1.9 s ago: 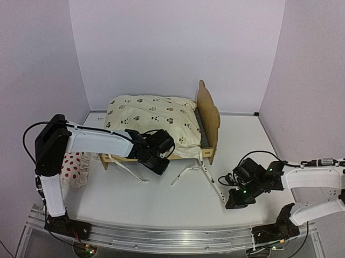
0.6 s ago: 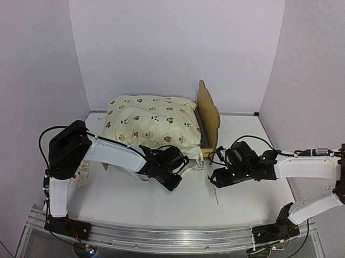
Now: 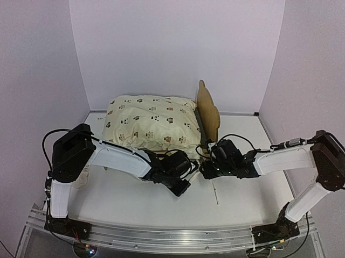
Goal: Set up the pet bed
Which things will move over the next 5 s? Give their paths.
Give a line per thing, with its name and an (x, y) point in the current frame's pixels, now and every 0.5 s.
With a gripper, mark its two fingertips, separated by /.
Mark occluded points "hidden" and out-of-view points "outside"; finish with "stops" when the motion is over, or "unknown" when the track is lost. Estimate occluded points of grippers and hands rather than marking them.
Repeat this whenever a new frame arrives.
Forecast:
cream cushion tie strap: (193, 175) (196, 176) (204, 176) (204, 176) (204, 176) (203, 176) (201, 175) stops
cream cushion tie strap with dark spots: (211, 181) (211, 180) (212, 177) (212, 176) (212, 176) (211, 174) (210, 170) (208, 167) (206, 164) stops
robot's left gripper: (184, 188)/(184, 188) (186, 191)/(186, 191) (196, 192)/(196, 192) (196, 192)/(196, 192) (196, 192)/(196, 192) (196, 192)/(196, 192) (191, 191)/(193, 193) (187, 183)/(195, 191) (194, 182)/(201, 189) (198, 178)/(206, 185) (199, 176)/(206, 183)
robot's right gripper: (200, 169)/(209, 167) (208, 165)/(209, 164) (212, 166)/(220, 164) (212, 187)/(223, 186) (212, 202)/(220, 200) (217, 201)/(217, 201) (210, 189)/(210, 189) (207, 184)/(207, 184) (202, 178)/(202, 178) stops

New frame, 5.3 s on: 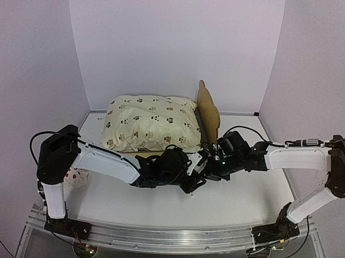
robot's left gripper: (199, 176)/(205, 181) (200, 178)/(201, 179) (200, 177)/(200, 177) (195, 173)/(195, 174) (196, 170)/(196, 170) (195, 168)/(195, 169) (194, 169)/(194, 169) (191, 173)/(192, 173) (191, 172)/(191, 172) (199, 158)/(199, 158) (202, 161)/(202, 161)
robot's right gripper: (200, 176)/(200, 176) (200, 174)/(200, 174) (199, 172)/(200, 173) (200, 170)/(206, 172) (206, 167)/(214, 167) (202, 163)/(211, 162) (201, 159)/(211, 158) (201, 159)/(211, 157) (205, 159)/(205, 159) (208, 157)/(208, 157) (211, 159)/(211, 159)

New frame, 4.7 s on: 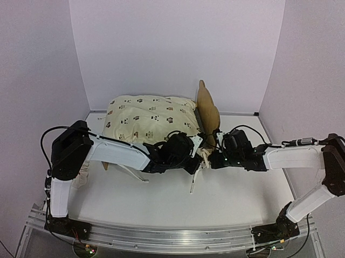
robot's left gripper: (201, 160)/(201, 160) (203, 162)/(203, 162) (205, 163)/(205, 163) (201, 162)/(201, 162) (201, 163)/(201, 163) (201, 162)/(201, 162) (200, 162)/(200, 162) (199, 163)/(200, 163) (198, 163)/(198, 163) (199, 163)/(199, 163) (193, 166)/(193, 166)
robot's right gripper: (209, 158)/(209, 158) (211, 160)/(211, 160) (209, 163)/(212, 162) (216, 157)/(221, 155) (215, 161)/(219, 160) (209, 158)/(215, 156) (206, 158)/(210, 157) (207, 159)/(207, 159) (211, 159)/(211, 159) (210, 168)/(210, 168) (206, 160)/(212, 158)

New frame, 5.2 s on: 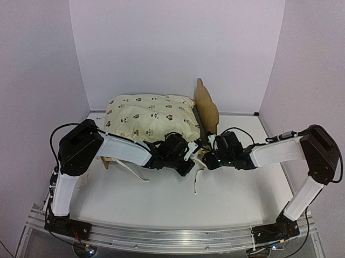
cream cushion tie strap with dark spots: (201, 160) (199, 159) (199, 159) (202, 156) (206, 153) (208, 153) (208, 154) (209, 154) (208, 154) stops
robot's left gripper: (193, 166)/(193, 166) (191, 168)/(191, 169) (190, 168)/(190, 168) (194, 161)/(195, 161) (203, 153)/(203, 153) (206, 155)/(206, 155) (208, 155)/(208, 155) (208, 155)/(208, 155) (208, 155)/(208, 155) (204, 160)/(204, 160) (204, 160)/(204, 160)
robot's right gripper: (203, 159)/(209, 157) (202, 156)/(206, 154) (203, 155)/(205, 155) (208, 153)/(208, 153) (210, 153)/(210, 153) (210, 156)/(210, 156) (206, 161)/(215, 157) (218, 152)/(221, 151) (210, 155)/(214, 154) (206, 156)/(210, 154) (206, 158)/(210, 156)

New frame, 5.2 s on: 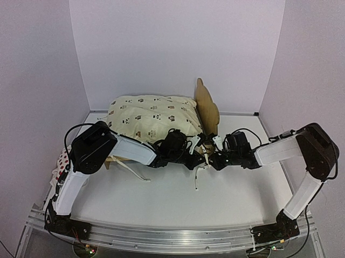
cream cushion tie strap: (201, 168) (200, 168) (200, 168) (200, 168) (200, 168) (201, 167) (198, 167) (189, 162) (181, 157) (176, 158) (178, 161)
cream cushion tie strap with dark spots: (206, 156) (206, 157) (207, 157) (207, 157) (208, 156) (209, 154) (211, 152) (213, 152) (213, 148) (217, 149) (216, 148)
robot's left gripper: (204, 160)/(204, 160) (204, 160)/(204, 160) (205, 159)/(205, 159) (196, 155)/(203, 159) (195, 169)/(203, 175) (198, 173)/(198, 173) (190, 173)/(190, 173) (177, 168)/(178, 169) (163, 160)/(163, 160) (158, 162)/(162, 164) (123, 139)/(141, 144)
robot's right gripper: (207, 160)/(210, 158) (206, 164)/(209, 162) (207, 161)/(207, 161) (210, 159)/(210, 159) (210, 159)/(210, 159) (212, 157)/(212, 157) (217, 152)/(217, 152) (226, 146)/(226, 146) (229, 139)/(229, 139) (231, 148)/(235, 149) (235, 138)/(249, 141)

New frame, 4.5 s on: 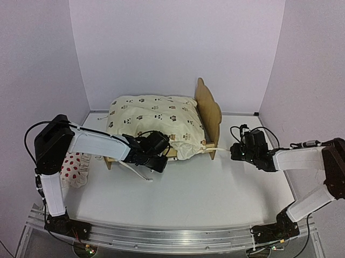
white ruffled pillow with red dots: (72, 167) (72, 167) (72, 167) (71, 169) (75, 160) (107, 134) (144, 105) (158, 96) (160, 95) (163, 95) (175, 95)
cream cushion tie strap: (176, 158) (178, 161) (180, 163) stops
robot's left gripper: (158, 162)/(162, 164) (123, 139)/(141, 144) (70, 140)/(88, 139) (71, 161)/(85, 161) (75, 159)/(76, 159) (98, 108)/(98, 108) (144, 98)/(144, 98) (157, 94)/(157, 93) (159, 92)/(159, 92) (158, 93)/(161, 91) (134, 93)/(151, 83)
robot's right gripper: (231, 148)/(235, 149) (235, 138)/(249, 141) (233, 138)/(250, 141) (233, 140)/(250, 142) (238, 138)/(254, 140) (234, 138)/(248, 141) (204, 114)/(213, 118) (159, 121)/(174, 115) (152, 116)/(169, 106) (162, 100)/(164, 99) (177, 89)/(177, 89)

